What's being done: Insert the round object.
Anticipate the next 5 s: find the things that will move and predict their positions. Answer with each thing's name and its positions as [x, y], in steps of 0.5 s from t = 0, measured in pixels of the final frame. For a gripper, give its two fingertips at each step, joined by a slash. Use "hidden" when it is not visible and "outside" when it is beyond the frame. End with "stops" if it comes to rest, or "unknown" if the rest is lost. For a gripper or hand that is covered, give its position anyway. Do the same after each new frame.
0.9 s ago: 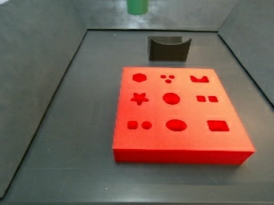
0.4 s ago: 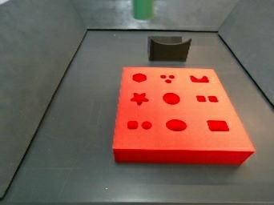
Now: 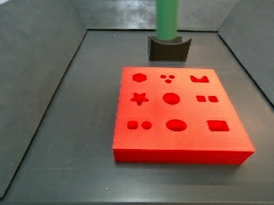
green cylinder: [167, 11] [176, 26] [188, 44] [187, 56] [182, 68] [178, 75] [177, 77] [173, 81] [172, 92] [176, 98] [178, 98]
gripper: outside [187, 13]/[163, 15] [200, 35]/[176, 37] [203, 48]/[180, 48] [195, 62]/[173, 62] [188, 71]/[168, 70] [188, 72]/[167, 71] [183, 76]/[163, 75] [181, 86]/[162, 85] [186, 97]/[167, 96] [187, 95]/[168, 93]

